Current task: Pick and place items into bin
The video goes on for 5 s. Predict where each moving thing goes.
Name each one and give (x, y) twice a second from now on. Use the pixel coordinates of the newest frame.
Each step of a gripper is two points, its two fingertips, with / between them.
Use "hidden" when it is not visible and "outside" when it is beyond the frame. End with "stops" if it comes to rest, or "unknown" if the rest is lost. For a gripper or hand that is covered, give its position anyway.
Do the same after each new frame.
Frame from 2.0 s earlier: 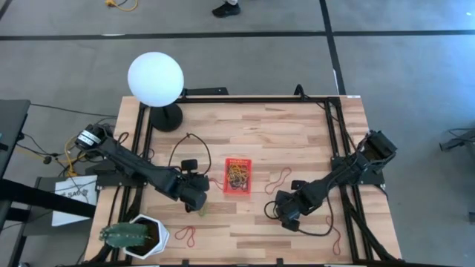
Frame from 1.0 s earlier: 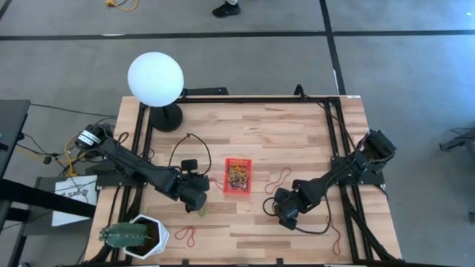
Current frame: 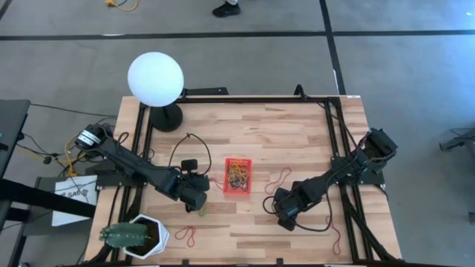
green rubber band: (202, 209) (202, 209) (202, 209) (202, 209) (202, 209) (202, 209) hidden hidden hidden hidden (237, 177)
robot's left gripper: (201, 181)/(202, 186) (201, 181)/(202, 186) (201, 182)/(202, 186) (202, 182)/(202, 186) (204, 175)/(205, 180) (198, 169)/(199, 173) (202, 190)/(203, 194) (202, 195)/(202, 200) (203, 199)/(203, 199) (221, 182)/(221, 182) (240, 171)/(240, 171)
robot's right gripper: (287, 213)/(288, 209) (287, 213)/(288, 210) (286, 214)/(287, 211) (287, 213)/(288, 212) (260, 192)/(260, 192) (239, 168)/(239, 168) (234, 169)/(235, 166) (233, 175)/(234, 169) (236, 178)/(237, 173) (262, 177)/(265, 172) (266, 186)/(268, 181)

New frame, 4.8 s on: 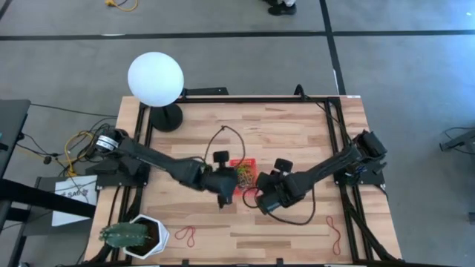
green rubber band: (235, 179) (240, 174) (240, 174) (239, 174) (239, 174) (239, 174) (239, 174) (239, 174) (240, 173) stops
red rubber band: hidden (210, 183) (210, 183) (210, 183) (210, 183) (211, 183) (220, 185) (236, 188) (243, 187) (245, 183) (247, 179)
robot's left gripper: (236, 175)/(236, 175) (241, 171)/(241, 172) (237, 167)/(237, 173) (214, 180)/(213, 184) (215, 179)/(215, 183) (215, 181)/(215, 182) (225, 181)/(225, 181) (245, 192)/(245, 192) (247, 190)/(247, 190) (252, 179)/(252, 179) (249, 164)/(249, 164)

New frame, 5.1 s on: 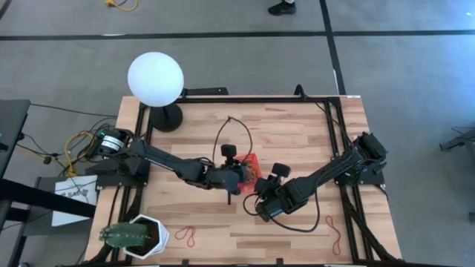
red rubber band: hidden hidden hidden hidden (278, 181) hidden hidden hidden (261, 182) stops
robot's left gripper: (247, 163)/(247, 163) (242, 173)/(242, 173) (243, 161)/(243, 161) (242, 169)/(242, 169) (240, 166)/(240, 167) (241, 162)/(242, 166) (230, 157)/(230, 162) (211, 153)/(212, 157) stops
robot's right gripper: (261, 187)/(263, 182) (261, 187)/(263, 182) (261, 187)/(263, 182) (258, 187)/(260, 181) (249, 183)/(252, 178) (272, 181)/(275, 176) (281, 189)/(283, 184) stops

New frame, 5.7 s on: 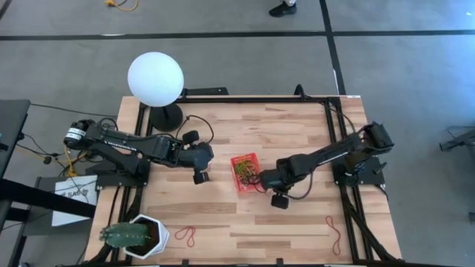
red rubber band: (258, 182) (253, 177) (250, 174) stops
red rubber band: (186, 235) (186, 235) (186, 235) (186, 235) (186, 235) hidden hidden hidden hidden (194, 229) (218, 200)
robot's left gripper: (209, 155)/(210, 159) (209, 152)/(210, 156) (208, 153)/(210, 157) (208, 154)/(209, 158) (207, 185)/(206, 189) (197, 220)/(195, 225) (194, 226)/(193, 231) (194, 226)/(192, 231) (192, 227)/(191, 232) (198, 214)/(198, 214) (230, 179)/(230, 179)
robot's right gripper: (277, 189)/(277, 189) (255, 173)/(255, 173) (244, 163)/(244, 163) (245, 163)/(245, 163) (249, 166)/(249, 163) (247, 170)/(249, 164) (248, 171)/(249, 165) (248, 171)/(249, 165) (248, 171)/(249, 165) (251, 172)/(253, 165) (279, 172)/(281, 165)

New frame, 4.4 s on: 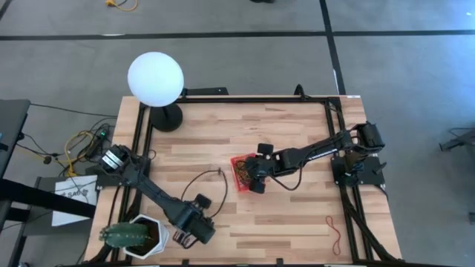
red rubber band: (189, 235) (213, 205) (238, 176) (250, 167) (248, 172) (249, 177) stops
robot's left gripper: (195, 222)/(195, 222) (223, 184)/(223, 184) (247, 163)/(247, 163) (260, 151)/(260, 151) (248, 161)/(248, 161) (248, 167)/(247, 171) (243, 162)/(241, 170) (237, 147)/(235, 155) (227, 143)/(226, 151) (224, 149)/(223, 158) (223, 150)/(223, 159)
robot's right gripper: (249, 172)/(250, 165) (272, 172)/(274, 166) (303, 181)/(307, 174) (310, 195)/(313, 188) (318, 203)/(321, 196) (317, 203)/(321, 196) (317, 207)/(320, 200) (322, 205)/(325, 197) (325, 212)/(330, 207) (330, 225)/(335, 221) (331, 232)/(334, 226)

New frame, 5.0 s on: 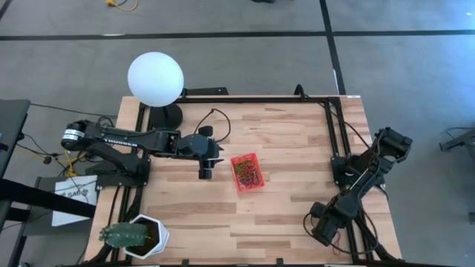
red rubber band: (334, 235) (333, 235) (330, 227) (279, 170) (252, 171) (249, 173) stops
robot's left gripper: (223, 150)/(223, 159) (224, 150)/(224, 159) (224, 150)/(224, 159) (224, 150)/(224, 159) (223, 148)/(224, 156) (214, 143)/(217, 151) (214, 141)/(217, 149) (180, 124)/(184, 132) (187, 149)/(186, 157) (179, 148)/(177, 155) (180, 147)/(180, 155)
robot's right gripper: (331, 232)/(334, 226) (333, 229)/(335, 225) (334, 221)/(335, 221) (287, 169)/(287, 169) (254, 159)/(254, 159) (251, 163)/(251, 162) (254, 171)/(255, 167) (286, 154)/(287, 149) (291, 160)/(290, 156) (301, 162)/(300, 157) (303, 162)/(302, 158)

